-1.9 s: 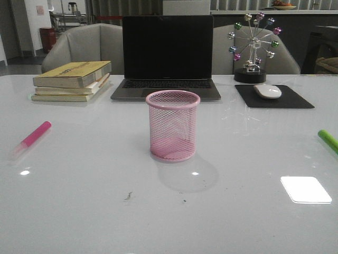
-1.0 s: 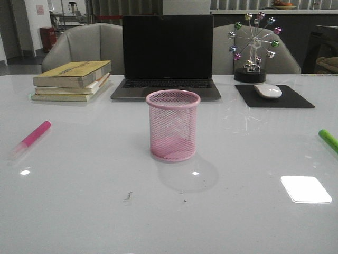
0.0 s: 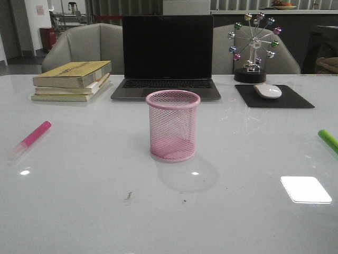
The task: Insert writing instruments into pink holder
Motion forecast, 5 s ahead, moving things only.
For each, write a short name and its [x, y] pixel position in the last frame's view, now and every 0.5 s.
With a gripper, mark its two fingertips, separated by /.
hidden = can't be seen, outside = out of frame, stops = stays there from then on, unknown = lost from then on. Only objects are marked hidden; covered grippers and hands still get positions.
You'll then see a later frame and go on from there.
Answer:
green highlighter pen: [335, 144] [335, 144] [335, 144] [335, 144] [336, 145] [302, 95] [212, 49] [179, 81] [173, 102] [169, 114] [169, 114]
robot's right gripper: outside outside outside [316, 130]/outside [320, 138]/[336, 138] [291, 81]/[306, 81] [202, 1]/[219, 2] [167, 57]/[182, 55] [160, 51]/[185, 49] [264, 12]/[290, 13] outside

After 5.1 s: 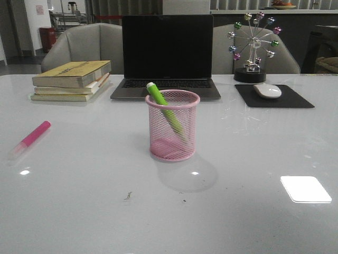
pink highlighter pen: [31, 140] [31, 140] [31, 140] [31, 140] [31, 140] [29, 140] [27, 129] [53, 62] [139, 22] [186, 66] [182, 114]
robot's left gripper: outside outside/[16, 102] [25, 119]/[48, 122] [22, 123]/[45, 124] [30, 121]/[52, 122] [31, 129]/[51, 129] [35, 125]/[45, 125] [50, 31]/[61, 31] outside [188, 40]/[199, 40] [182, 62]/[202, 64]

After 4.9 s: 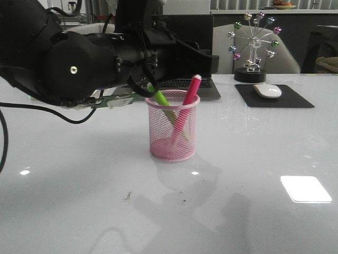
robot's left gripper: [184, 59]/[203, 61] [144, 16]/[167, 19] outside outside outside outside outside outside stops

